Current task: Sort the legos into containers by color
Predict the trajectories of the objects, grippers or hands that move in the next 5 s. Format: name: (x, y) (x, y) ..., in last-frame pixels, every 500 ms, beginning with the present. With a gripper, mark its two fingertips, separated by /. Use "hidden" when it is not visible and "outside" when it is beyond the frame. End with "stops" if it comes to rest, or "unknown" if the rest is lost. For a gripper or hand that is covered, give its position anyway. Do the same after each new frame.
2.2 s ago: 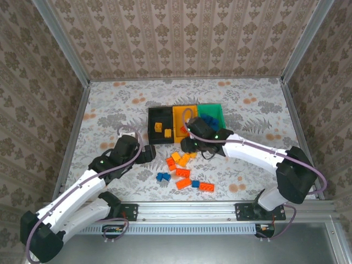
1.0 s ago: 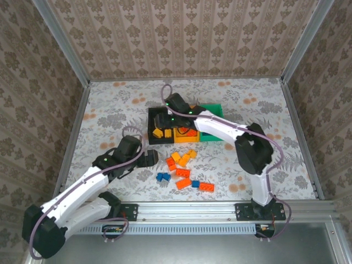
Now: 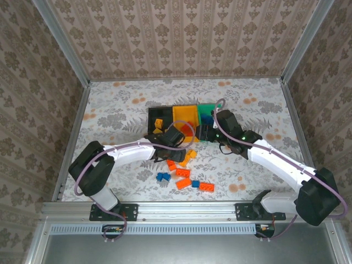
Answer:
robot's left gripper: (170, 152)/(181, 155) (169, 154)/(178, 157) (170, 155)/(176, 157) (164, 137)/(169, 138) (160, 122)/(166, 122) (157, 118)/(173, 118) (153, 134)/(172, 136) (140, 147)/(158, 147) (138, 148)/(156, 147) stops
robot's right gripper: (198, 130)/(210, 131) (200, 128)/(213, 129) (202, 127)/(215, 129) (204, 128)/(217, 130) (206, 133)/(218, 135) (205, 142)/(217, 144) (191, 152)/(204, 152) (187, 149)/(199, 151) (197, 153)/(206, 155) (198, 154)/(204, 155) (180, 138)/(185, 138)

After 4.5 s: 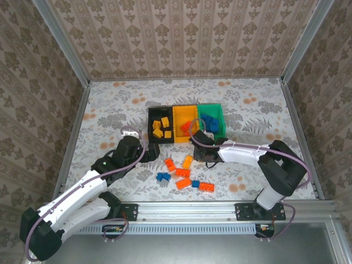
long yellow lego brick: (188, 162) (188, 161) (189, 161) (189, 161) (190, 162) hidden hidden (158, 131) stops
robot's left gripper: (137, 148)/(155, 146) (135, 148)/(154, 146) (131, 152)/(149, 150) (130, 154)/(148, 151) (129, 155)/(148, 152) (129, 155)/(147, 152) (132, 157)/(150, 153) (135, 160)/(153, 156) (154, 156)/(171, 155) (166, 160)/(177, 160) (170, 161)/(182, 164)
robot's right gripper: (198, 154)/(204, 155) (180, 139)/(186, 138) (160, 131)/(171, 129) (179, 155)/(192, 152) (187, 161)/(195, 158) (181, 148)/(187, 146) (159, 124)/(164, 123) (154, 119)/(166, 117) (177, 124)/(190, 123) (195, 125)/(209, 125) (202, 126)/(216, 127)

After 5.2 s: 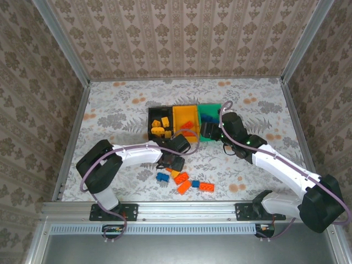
orange lego brick: (171, 166) (172, 162) hidden (185, 125) stops
small blue lego brick: (166, 178) (166, 178) (166, 178) (166, 178) (166, 178) hidden hidden hidden hidden hidden (206, 125)
robot's left gripper: (169, 162)/(178, 166) (169, 162)/(175, 164) (179, 125)/(185, 126) (183, 117)/(193, 120) (172, 109)/(191, 113) (121, 144)/(140, 139) (120, 147)/(138, 140) (122, 146)/(139, 138) (132, 145)/(150, 140) (141, 150)/(160, 149) (144, 158)/(162, 159)
robot's right gripper: (203, 126)/(217, 127) (204, 125)/(218, 127) (209, 129)/(222, 130) (212, 134)/(225, 136) (203, 146)/(216, 145) (166, 170)/(175, 162) (162, 180)/(168, 172) (163, 178)/(166, 174) (177, 157)/(180, 154) (207, 121)/(211, 121) (201, 116)/(214, 118)

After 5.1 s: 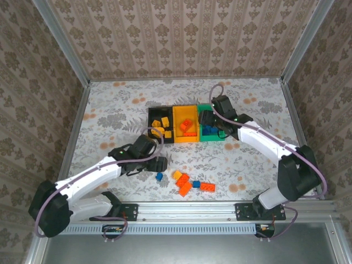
small blue lego brick: (159, 177) hidden hidden hidden hidden (212, 117) stops
robot's left gripper: (147, 162)/(164, 164) (156, 173)/(164, 176) (157, 174)/(161, 176) (180, 135)/(184, 136) (207, 112)/(211, 113) (209, 106)/(221, 110) (194, 111)/(211, 115) (161, 139)/(179, 141) (154, 140)/(172, 140) (152, 142)/(170, 142) (145, 151)/(163, 151)
robot's right gripper: (202, 117)/(215, 119) (207, 124)/(220, 126) (210, 125)/(223, 127) (216, 134)/(229, 137) (222, 141)/(235, 144) (222, 143)/(236, 146) (210, 152)/(224, 152) (198, 183)/(210, 176) (201, 189)/(213, 181) (209, 183)/(215, 181) (194, 141)/(200, 140)

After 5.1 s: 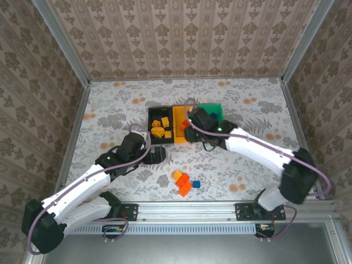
small yellow lego brick: (177, 175) (177, 175) (177, 175) (177, 175) hidden (166, 174) (165, 161) (164, 139) (165, 126) stops
robot's left gripper: (145, 152)/(163, 152) (145, 154)/(163, 153) (154, 157)/(171, 159) (173, 166)/(187, 171) (163, 169)/(174, 173) (162, 170)/(171, 173) (161, 162)/(167, 163) (156, 118)/(162, 119) (157, 110)/(170, 112) (149, 113)/(169, 114) (127, 137)/(147, 136)
robot's right gripper: (188, 133)/(194, 132) (173, 115)/(180, 115) (173, 116)/(187, 116) (194, 126)/(208, 127) (201, 125)/(215, 127) (203, 125)/(216, 127) (205, 125)/(219, 127) (207, 128)/(221, 131) (202, 142)/(216, 144) (180, 167)/(193, 162) (173, 180)/(184, 174)

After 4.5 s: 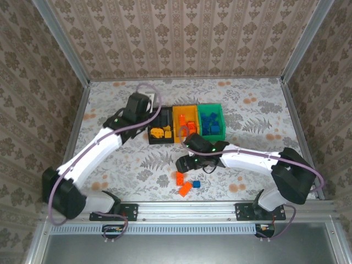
long orange lego brick: (180, 178) (181, 177) (181, 177) (187, 121) (184, 123) (182, 124) (181, 124) (180, 124) (180, 124) hidden (180, 124)
long orange lego brick: (185, 189) (186, 189) (186, 189) (186, 189) (186, 189) hidden hidden hidden (181, 167) (184, 121) (187, 121)
robot's left gripper: (149, 114)/(168, 115) (126, 137)/(147, 136) (122, 140)/(142, 138) (132, 144)/(152, 144) (155, 153)/(172, 159) (170, 164)/(183, 176) (182, 177)/(191, 190) (183, 182)/(188, 189) (178, 163)/(182, 167) (186, 113)/(190, 115) (189, 112)/(195, 114)
robot's right gripper: (179, 167)/(192, 163) (173, 180)/(184, 174) (185, 172)/(190, 169) (192, 133)/(198, 132) (181, 117)/(187, 117) (179, 114)/(192, 114) (192, 117)/(205, 118) (197, 112)/(210, 114) (202, 117)/(215, 119) (209, 129)/(222, 132) (212, 141)/(226, 143)

